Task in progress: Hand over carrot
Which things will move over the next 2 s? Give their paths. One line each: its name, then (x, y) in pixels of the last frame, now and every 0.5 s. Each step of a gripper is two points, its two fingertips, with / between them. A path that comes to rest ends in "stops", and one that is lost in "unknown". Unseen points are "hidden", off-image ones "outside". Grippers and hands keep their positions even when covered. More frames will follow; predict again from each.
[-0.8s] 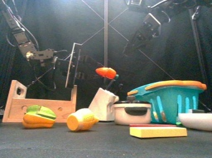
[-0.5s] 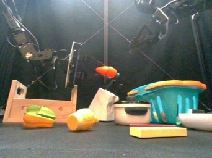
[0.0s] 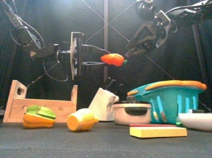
right gripper: (127, 47)/(127, 56) (120, 51)/(121, 58) (112, 55)/(115, 60) (113, 58)/(115, 59) (112, 58)/(115, 59)

